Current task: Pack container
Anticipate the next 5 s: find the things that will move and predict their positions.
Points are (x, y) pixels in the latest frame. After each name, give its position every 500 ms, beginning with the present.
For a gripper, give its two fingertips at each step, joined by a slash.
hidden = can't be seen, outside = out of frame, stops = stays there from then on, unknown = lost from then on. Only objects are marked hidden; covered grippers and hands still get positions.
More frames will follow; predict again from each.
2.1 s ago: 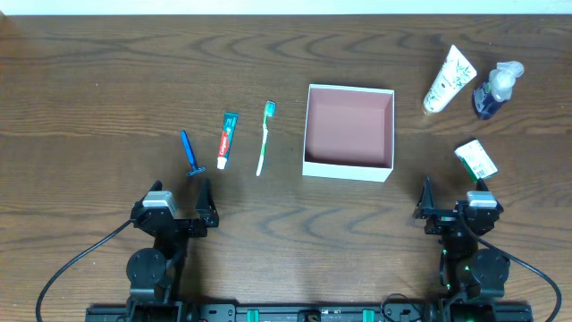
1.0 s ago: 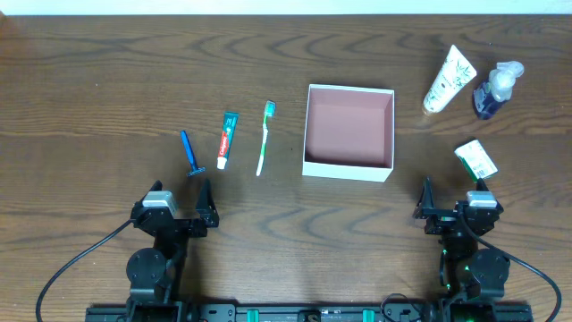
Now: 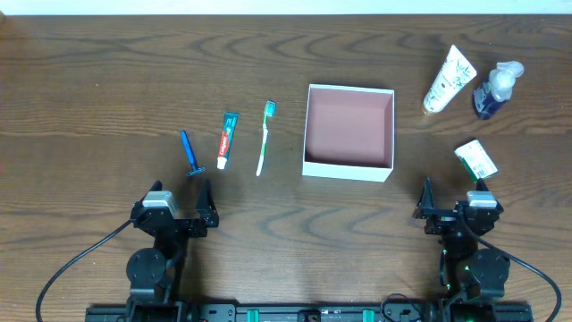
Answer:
white lotion tube with leaf print: (450, 80) (450, 80) (450, 80) (450, 80) (450, 80) (450, 80) (450, 80) (450, 80) (450, 79) (442, 39) (393, 67)
robot's right gripper: (427, 178)/(477, 181) (427, 178)/(477, 181) (420, 174)/(462, 172) (462, 136)/(525, 134) (472, 47)/(534, 44) (461, 47)/(514, 40) (443, 64)/(483, 57) (458, 63)/(462, 62) (462, 62)/(462, 62) (486, 9)/(486, 9) (405, 53)/(405, 53)

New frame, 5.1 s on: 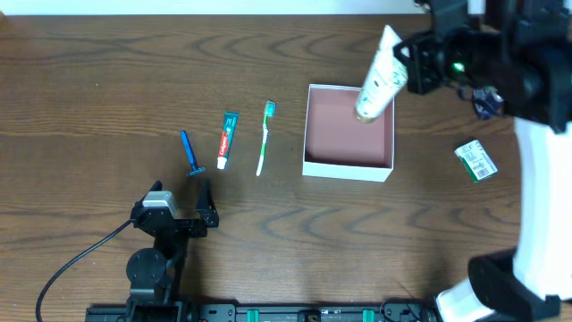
white lotion tube with leaf print: (382, 76) (349, 81) (338, 81) (330, 88) (327, 87) (327, 94) stops
robot's right gripper: (395, 50)/(395, 50) (347, 55)/(347, 55) (341, 51)/(341, 51) (328, 61)/(328, 61) (326, 58)/(326, 58) (325, 58)/(327, 57) (320, 54)/(329, 51) (425, 28)/(478, 30) (497, 52)/(539, 85) (541, 53)/(558, 102) (522, 56)/(534, 99)

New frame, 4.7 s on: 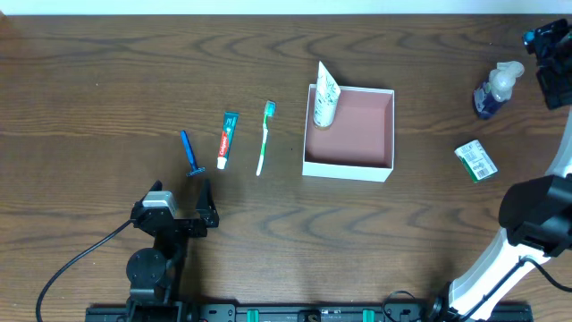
blue soap pump bottle: (496, 90) (496, 90) (496, 90) (496, 92) (498, 95) (500, 99) (503, 101) (502, 91) (461, 73) (413, 64) (379, 76)
robot's right gripper: (536, 51)/(551, 97) (516, 60)/(527, 101) (518, 62)/(526, 94) (513, 62)/(519, 92) (513, 67)/(518, 88) (517, 73)/(521, 89) (520, 75)/(523, 89) (516, 66)/(521, 79) (491, 36)/(499, 50) (414, 38)/(424, 48) (373, 51)/(384, 62)

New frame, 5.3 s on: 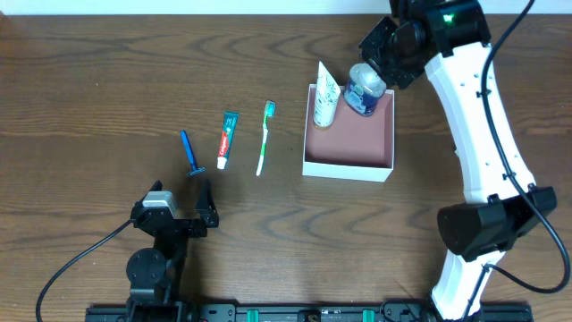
blue soap pump bottle: (367, 86) (364, 95) (358, 98) (357, 101) (355, 104) stops
robot's right gripper: (367, 59)/(377, 70) (357, 68)/(367, 79) (353, 73)/(364, 85) (348, 75)/(361, 88) (344, 66)/(362, 84) (441, 42)/(473, 81) (499, 84)/(553, 95) (466, 123)/(512, 122) (469, 153)/(514, 145) (458, 165)/(497, 150) (453, 166)/(489, 150)

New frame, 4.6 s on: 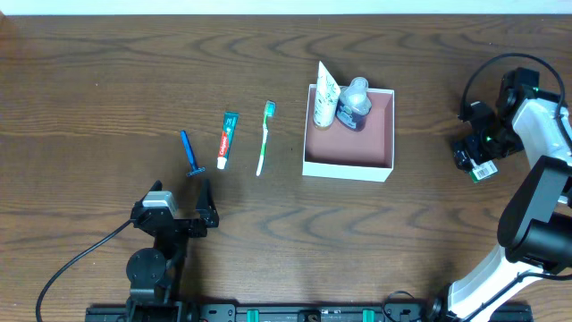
small green and white soap box: (476, 161) (476, 161) (476, 161) (476, 161) (476, 161) (474, 162) (472, 143) (429, 115) (384, 109) (365, 131) (357, 152)
robot's right gripper: (457, 165)/(495, 150) (454, 167)/(490, 152) (456, 168)/(493, 154) (454, 172)/(490, 158) (451, 177)/(487, 163) (462, 171)/(480, 164) (464, 161)/(483, 154) (418, 113)/(436, 104) (369, 120)/(385, 107) (362, 123)/(380, 107) (358, 124)/(388, 99)

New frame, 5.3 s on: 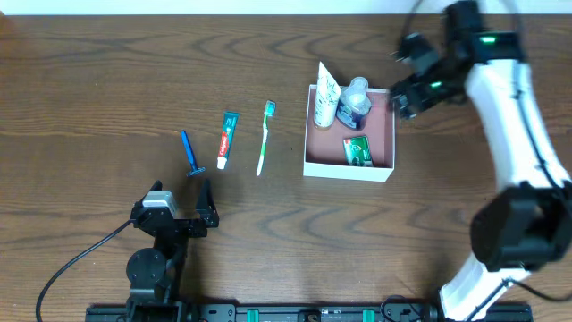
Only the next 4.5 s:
robot's left gripper: (161, 181)/(207, 181) (161, 181)/(207, 181) (161, 181)/(207, 181) (177, 179)/(221, 186) (186, 185)/(231, 199) (171, 152)/(219, 157) (185, 136)/(227, 138) (196, 149)/(234, 152) (198, 145)/(235, 150) (200, 140)/(236, 145)
robot's right gripper: (397, 102)/(435, 83) (478, 98)/(523, 101) (469, 98)/(511, 100) stops

